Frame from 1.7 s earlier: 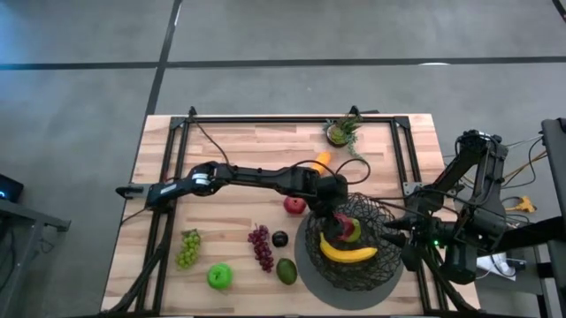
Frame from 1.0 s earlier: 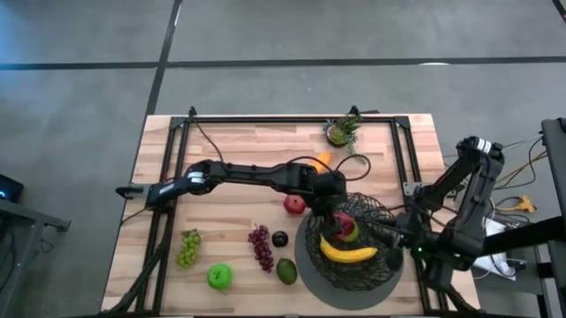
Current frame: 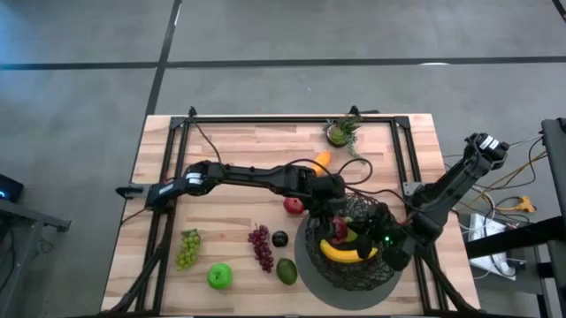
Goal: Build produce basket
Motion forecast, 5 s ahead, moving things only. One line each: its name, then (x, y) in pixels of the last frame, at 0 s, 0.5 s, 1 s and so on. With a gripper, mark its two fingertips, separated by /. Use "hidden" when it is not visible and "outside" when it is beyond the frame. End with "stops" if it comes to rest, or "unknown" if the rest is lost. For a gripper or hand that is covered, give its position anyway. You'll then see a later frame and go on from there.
dark red apple: (336, 230) (334, 227) (331, 225) (327, 226) (326, 229) stops
red pomegranate: (294, 204) (294, 204) (294, 204) (294, 204) (294, 204) (294, 204) (294, 204) (294, 204) hidden hidden (336, 227)
robot's left gripper: (335, 216)/(337, 234) (333, 211)/(335, 229) (334, 210)/(336, 228) (330, 208)/(332, 227) (333, 208)/(335, 227) (294, 170)/(302, 192) (253, 187)/(266, 199) (236, 185)/(247, 198) (241, 186)/(250, 201) (244, 186)/(252, 201) (246, 186)/(254, 201)
robot's right gripper: (347, 225)/(347, 225) (346, 225)/(346, 225) (342, 224)/(342, 224) (341, 227)/(341, 227) (340, 224)/(340, 224) (339, 222)/(339, 222) (308, 208)/(309, 206) (293, 206)/(297, 197) (291, 205)/(293, 200) (293, 196)/(293, 195) (341, 221)/(341, 221)

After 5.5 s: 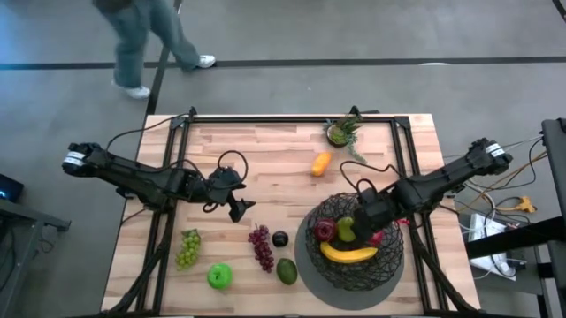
red pomegranate: (372, 236) (369, 231) (367, 227) (364, 222) stops
orange mango: (321, 163) (321, 163) (321, 163) (321, 163) (321, 163) (321, 164) (322, 165) hidden (359, 238) hidden hidden
robot's right gripper: (370, 227)/(370, 227) (366, 225)/(366, 224) (362, 224)/(368, 219) (337, 197)/(343, 194) (316, 171)/(327, 168) (312, 163)/(327, 159) (313, 169)/(322, 164) (315, 186)/(319, 180) (365, 243)/(366, 235) (369, 248)/(368, 239) (369, 251)/(366, 237)

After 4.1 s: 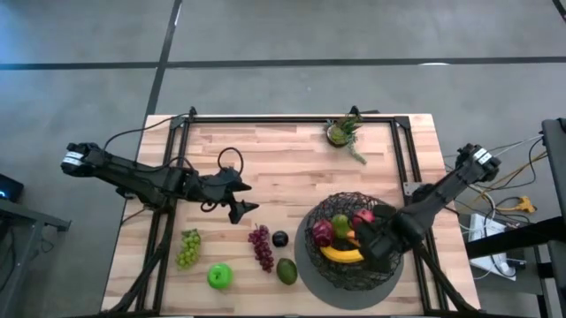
purple grapes: (262, 247) (262, 247) (262, 247) (262, 247) (262, 247) (262, 247) (262, 247) (267, 247) (292, 243) (318, 239) (332, 242)
robot's left gripper: (253, 188)/(259, 204) (253, 187)/(260, 203) (253, 187)/(260, 203) (253, 187)/(260, 203) (246, 196)/(252, 210) (250, 216)/(258, 220) (259, 224)/(265, 226) (267, 230)/(268, 230) (275, 218)/(275, 218) (313, 224)/(313, 224) (350, 243)/(350, 243)
robot's right gripper: (370, 247)/(371, 239) (368, 249)/(368, 240) (368, 252)/(365, 236) (350, 251)/(352, 240) (291, 207)/(296, 201) (288, 208)/(292, 202) (317, 249)/(319, 241) (339, 265)/(341, 256) (343, 268)/(345, 259) (363, 260)/(365, 248) (372, 255)/(374, 243)

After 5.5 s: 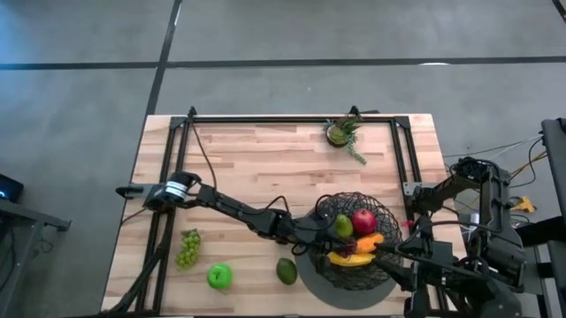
green grapes: (188, 249) (188, 249) (188, 249) (188, 249) (188, 249) (188, 249) (192, 250) (209, 253) (259, 254) (309, 255) (340, 253)
robot's left gripper: (350, 245)/(350, 245) (345, 237)/(345, 241) (336, 247)/(334, 258) (271, 232)/(273, 241) (209, 237)/(217, 243) (194, 231)/(206, 237) (196, 235)/(204, 241) (222, 243)/(222, 243) (281, 234)/(281, 235) (336, 235)/(336, 235) (349, 257)/(349, 257)
robot's right gripper: (372, 256)/(374, 244) (372, 256)/(374, 244) (371, 256)/(373, 245) (364, 262)/(366, 251) (362, 260)/(364, 250) (357, 253)/(360, 243) (356, 252)/(359, 242) (358, 253)/(361, 243) (366, 251)/(368, 239) stops

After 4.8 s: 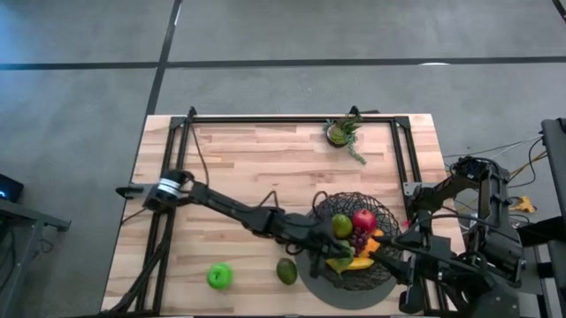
green grapes: (340, 256) (340, 249) (340, 242) (341, 236) (342, 235) stops
robot's left gripper: (351, 254)/(351, 254) (349, 255)/(349, 255) (348, 249)/(348, 249) (348, 224)/(348, 224) (347, 226)/(348, 235) (325, 223)/(326, 231) (305, 237)/(305, 242) (300, 244)/(300, 249) (300, 246)/(300, 251) (267, 233)/(268, 237) (280, 240)/(284, 247)
robot's right gripper: (369, 248)/(371, 237) (369, 249)/(371, 237) (369, 249)/(371, 237) (369, 249)/(371, 237) (368, 251)/(370, 239) (363, 257)/(365, 246) (352, 248)/(357, 243) (345, 242)/(345, 242) (343, 246)/(343, 246) (343, 239)/(343, 239) (340, 235)/(340, 235)

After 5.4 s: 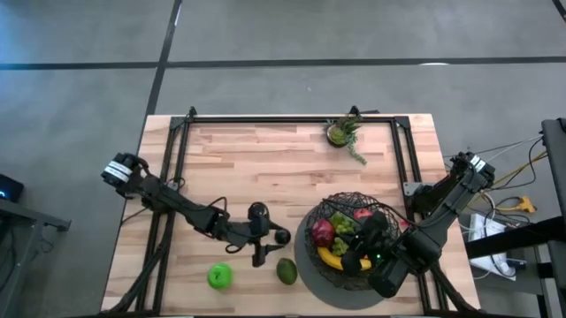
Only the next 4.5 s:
dark plum: (282, 236) (284, 239) (288, 239) (289, 240) (289, 240) (293, 245) (292, 251) hidden hidden hidden
robot's left gripper: (284, 230)/(285, 246) (285, 232)/(289, 246) (290, 233)/(294, 246) (285, 229)/(287, 240) (288, 230)/(285, 240) (294, 237)/(292, 247) (294, 240)/(292, 249) (298, 225)/(295, 239) (297, 215)/(295, 231) (297, 216)/(295, 231)
robot's right gripper: (340, 235)/(340, 235) (339, 236)/(339, 236) (339, 237)/(339, 237) (338, 243)/(338, 243) (306, 258)/(306, 254) (297, 254)/(301, 231) (288, 262)/(290, 239) (291, 268)/(293, 252) (339, 277)/(341, 262) (367, 273)/(371, 261)

